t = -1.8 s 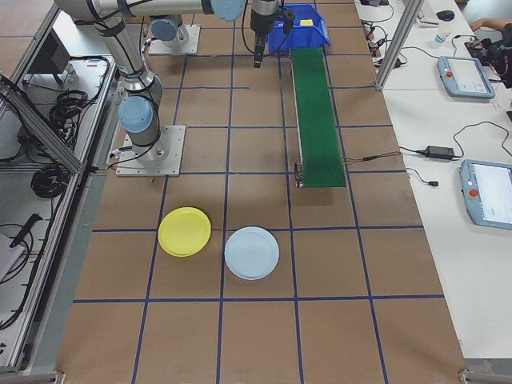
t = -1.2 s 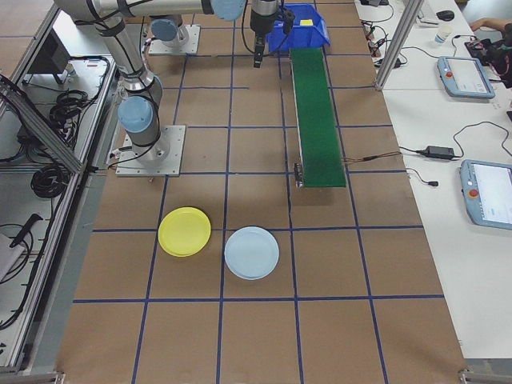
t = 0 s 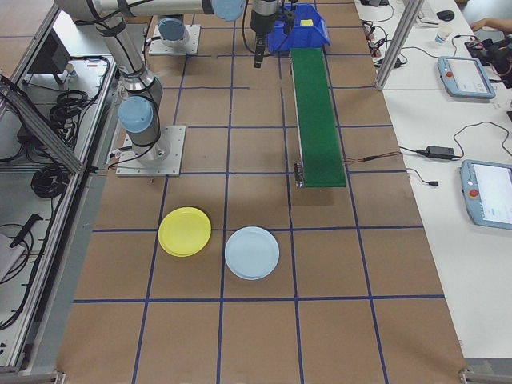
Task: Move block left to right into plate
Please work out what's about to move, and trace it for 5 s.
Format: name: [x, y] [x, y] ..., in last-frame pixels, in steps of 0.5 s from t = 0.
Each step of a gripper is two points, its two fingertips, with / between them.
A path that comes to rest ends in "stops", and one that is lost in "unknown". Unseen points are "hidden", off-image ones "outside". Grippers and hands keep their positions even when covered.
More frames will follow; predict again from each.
purple cube: hidden hidden hidden hidden hidden hidden hidden hidden [310, 13] [310, 30] [311, 45]
right gripper: [294, 10]/[294, 5] [293, 12]/[293, 7] [293, 14]/[293, 8] [294, 14]/[294, 9] [299, 8]/[298, 5] [304, 3]/[303, 1] [306, 3]/[305, 0] [308, 4]/[307, 1] [309, 10]/[308, 5] [309, 28]/[308, 23] [310, 37]/[308, 31]

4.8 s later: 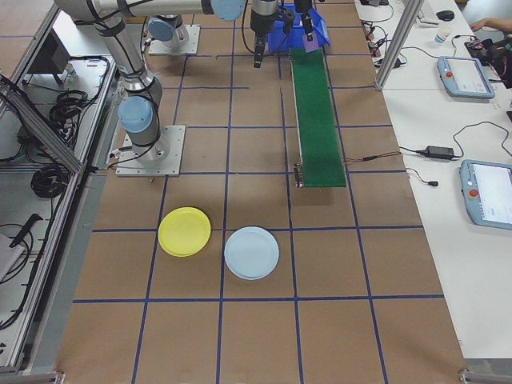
purple cube: [310, 42] [312, 50] [313, 57] [314, 63] [315, 68] [315, 73] [316, 78] [317, 84] [318, 89] [319, 94] [319, 99]
yellow cube: [306, 26] [306, 26] [306, 26] [306, 26] [306, 26] [306, 25] [308, 19] [310, 12] [310, 23] [309, 37] [308, 51]
left gripper: [257, 67]/[258, 62] [257, 67]/[259, 62] [257, 67]/[259, 62] [259, 68]/[260, 62] [261, 70]/[263, 64] [264, 73]/[265, 66] [284, 94]/[286, 86] [305, 115]/[307, 107] [316, 119]/[317, 111] [325, 120]/[324, 112] [333, 121]/[331, 113]
right gripper: [310, 41]/[308, 34] [311, 30]/[309, 23] [312, 18]/[311, 13] [312, 15]/[311, 9] [312, 19]/[311, 13] [312, 22]/[311, 17] [312, 18]/[311, 12] [312, 14]/[311, 8] [311, 24]/[310, 18] [310, 37]/[309, 31] [309, 50]/[308, 43]

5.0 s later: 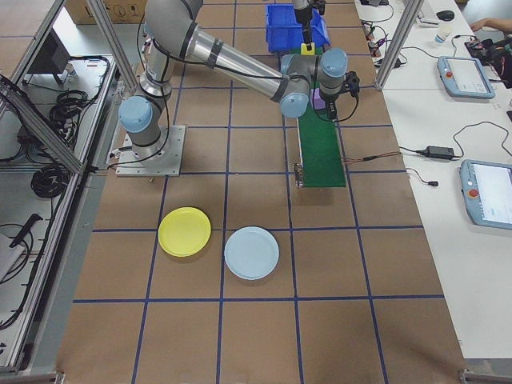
purple cube: [319, 99] [320, 105] [320, 110] [314, 126] [301, 152] [286, 182] [268, 217] [251, 249] stops
yellow cube: [308, 51] [309, 56] [311, 60] [312, 65] [312, 71] [313, 77] [314, 83] [314, 88] [315, 94] [316, 99] [316, 105]
left gripper: [333, 121]/[331, 113] [330, 120]/[328, 112] [326, 120]/[325, 111] [318, 132]/[317, 123] [304, 157]/[304, 147] [288, 188]/[288, 178] [269, 225]/[269, 214] [256, 254]/[256, 242] [291, 207]/[291, 197] [305, 168]/[306, 158] [319, 131]/[319, 122]

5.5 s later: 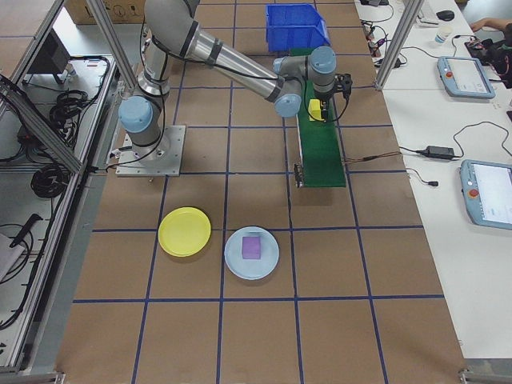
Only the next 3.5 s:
yellow cube: [317, 110] [307, 128] [297, 145] [260, 174] [217, 205] [190, 228] [196, 230] [196, 230]
left gripper: [325, 119]/[323, 110] [315, 135]/[314, 126] [306, 150]/[304, 141] [268, 180]/[267, 170] [222, 213]/[223, 202] [192, 236]/[194, 225] [211, 226]/[212, 214] [268, 172]/[270, 162]

